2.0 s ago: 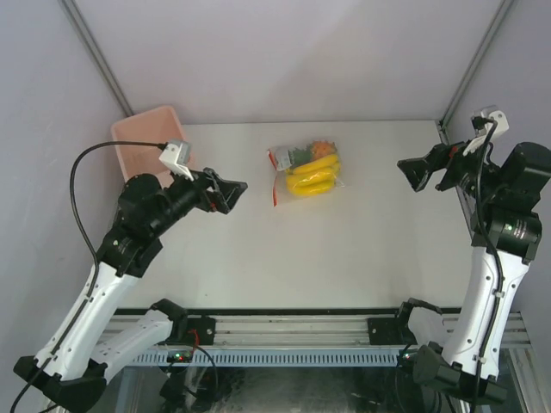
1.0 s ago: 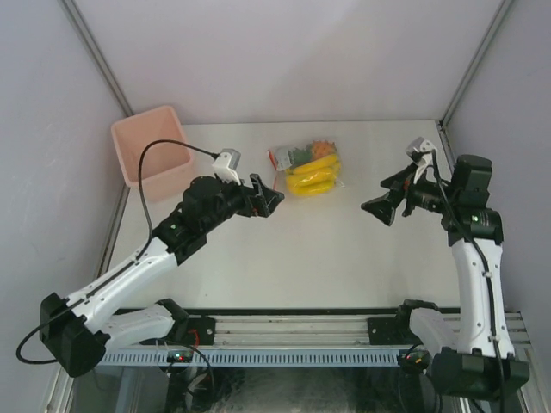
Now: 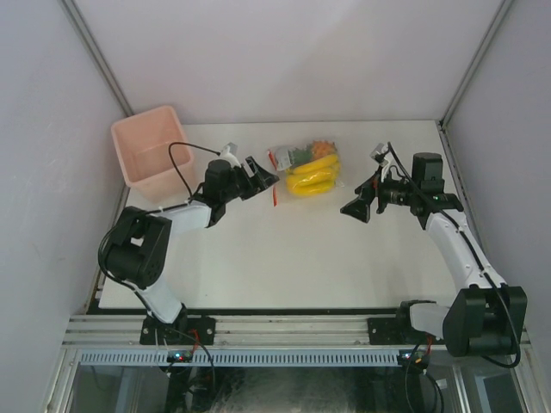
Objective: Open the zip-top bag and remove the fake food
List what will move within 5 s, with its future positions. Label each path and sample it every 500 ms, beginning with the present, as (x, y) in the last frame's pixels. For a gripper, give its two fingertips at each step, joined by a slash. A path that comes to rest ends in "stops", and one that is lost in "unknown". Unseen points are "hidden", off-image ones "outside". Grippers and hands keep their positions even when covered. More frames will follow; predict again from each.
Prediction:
clear zip-top bag of fake food: (306, 170) (306, 170) (306, 170) (306, 170) (304, 168) (269, 161) (285, 190) (292, 201) (294, 205) stops
robot's left gripper: (263, 186)/(277, 179) (268, 186)/(280, 177) (271, 191)/(280, 183) (275, 193)/(281, 187) (278, 183)/(278, 183) (277, 150)/(277, 150) (283, 187)/(283, 187) (277, 197)/(277, 197) stops
robot's right gripper: (342, 208)/(356, 190) (346, 207)/(360, 189) (346, 208)/(360, 188) (346, 208)/(360, 189) (350, 207)/(364, 187) (349, 214)/(355, 183) (346, 212)/(350, 179) (344, 191)/(345, 165) (340, 190)/(340, 178) (338, 188)/(337, 176) (338, 190)/(337, 188)

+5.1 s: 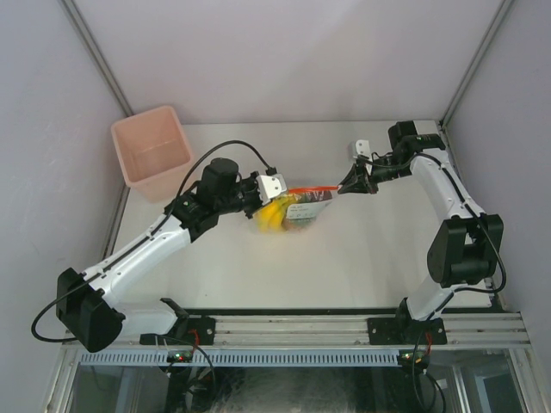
clear zip-top bag of fake food: (294, 208) (298, 216) (300, 230) (300, 230) (300, 231) (300, 232) (300, 234) (300, 235) (301, 234) stops
robot's left gripper: (276, 197)/(276, 197) (277, 184)/(288, 207) (320, 194)/(323, 209) (324, 212)/(326, 219) (323, 221)/(323, 221) stops
robot's right gripper: (338, 190)/(337, 189) (343, 204)/(343, 203) (342, 206)/(342, 205) (342, 206)/(342, 205) (342, 207)/(342, 206) (341, 212)/(341, 211) (341, 212)/(341, 211) (340, 217)/(339, 215) (345, 220)/(343, 208) (347, 217)/(346, 209) (343, 214)/(342, 212)

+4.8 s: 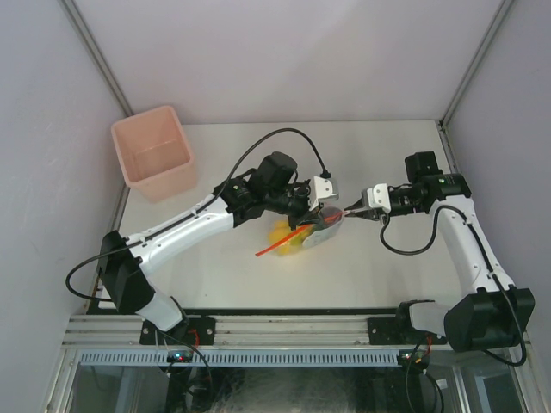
clear zip-top bag of fake food: (302, 230) (301, 230) (301, 230) (301, 211) (297, 198) (292, 202) (305, 197) (312, 192) (320, 200) (324, 208) (325, 211)
robot's left gripper: (324, 222)/(324, 222) (324, 222)/(324, 222) (323, 222)/(323, 222) (306, 196)/(306, 196) (291, 168)/(291, 168) (294, 164)/(294, 164) (300, 162)/(300, 162) (303, 164)/(305, 162) (252, 174)/(270, 169) (263, 184)/(272, 198) (282, 173)/(285, 184)
robot's right gripper: (344, 215)/(344, 211) (339, 216)/(338, 214) (333, 219)/(333, 215) (359, 206)/(364, 178) (333, 197)/(340, 175) (309, 189)/(325, 173) (310, 199)/(326, 186) (323, 187)/(324, 187) (333, 186)/(334, 186) (343, 194)/(343, 193) (343, 198)/(343, 197)

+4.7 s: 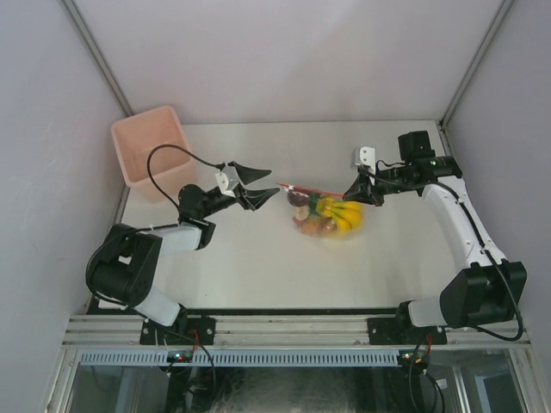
clear zip-top bag of fake food: (325, 211) (325, 211) (325, 211) (325, 215) (321, 226) (318, 231) stops
robot's left gripper: (272, 172)/(279, 187) (286, 182)/(287, 192) (288, 183)/(289, 192) (295, 188)/(295, 188) (301, 201)/(301, 201) (288, 211)/(288, 211) (285, 215)/(285, 215) (288, 217)/(288, 217) (288, 216)/(288, 216) stops
robot's right gripper: (343, 198)/(343, 197) (344, 198)/(344, 197) (345, 197)/(345, 196) (344, 201)/(344, 182) (308, 210)/(300, 185) (298, 213)/(293, 193) (292, 217)/(287, 200) (289, 213)/(286, 200) (289, 214)/(287, 210) (289, 213)/(288, 211) (298, 209)/(298, 207)

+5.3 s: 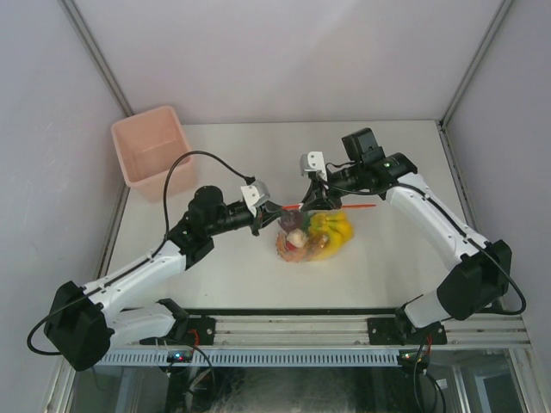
clear zip-top bag of fake food: (317, 231) (320, 218) (329, 209) (340, 205) (346, 203) (347, 203) (346, 201) (346, 201) (346, 200) (344, 196) (338, 191)
robot's left gripper: (287, 210)/(287, 210) (291, 196)/(291, 196) (302, 180)/(302, 180) (314, 173)/(314, 173) (317, 171)/(317, 171) (317, 170)/(317, 170) (316, 169)/(316, 169) (315, 168)/(315, 168) (315, 168)/(315, 168) (314, 168)/(314, 168) (314, 175)/(314, 175)
robot's right gripper: (302, 207)/(302, 205) (315, 196)/(315, 194) (336, 188)/(336, 186) (355, 185)/(355, 183) (365, 188)/(366, 186) (375, 190)/(376, 188) (383, 193)/(384, 191) (390, 194)/(391, 193) (397, 198)/(398, 196) (387, 209)/(400, 187) (357, 172)/(367, 150)

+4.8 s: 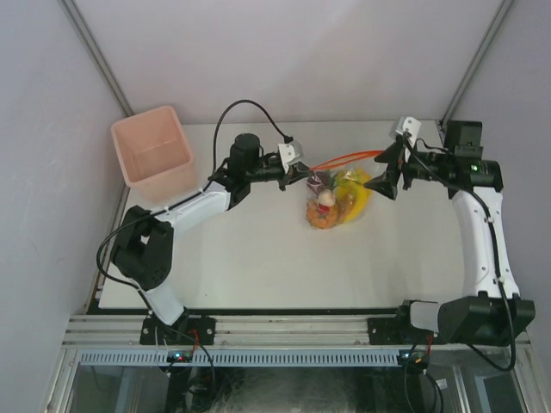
clear zip-top bag of fake food: (340, 189) (332, 195) (328, 201) (328, 201) (328, 201) (335, 203) (342, 205) (350, 208) (357, 210) (357, 211) (353, 213)
robot's left gripper: (314, 173)/(314, 173) (314, 180)/(314, 180) (313, 183)/(313, 183) (312, 184)/(312, 184) (312, 184)/(312, 184) (312, 179)/(312, 179) (321, 147)/(328, 157) (297, 183)/(304, 185) (316, 205)/(321, 203) (327, 209)/(333, 207) (319, 211)/(328, 207)
robot's right gripper: (365, 183)/(375, 160) (351, 165)/(361, 143) (341, 185)/(348, 161) (344, 179)/(351, 156) (341, 180)/(346, 163) (345, 171)/(346, 170) (363, 178)/(363, 178) (348, 197)/(348, 196) (342, 198)/(342, 198) (339, 199)/(340, 199) (334, 205)/(335, 204)

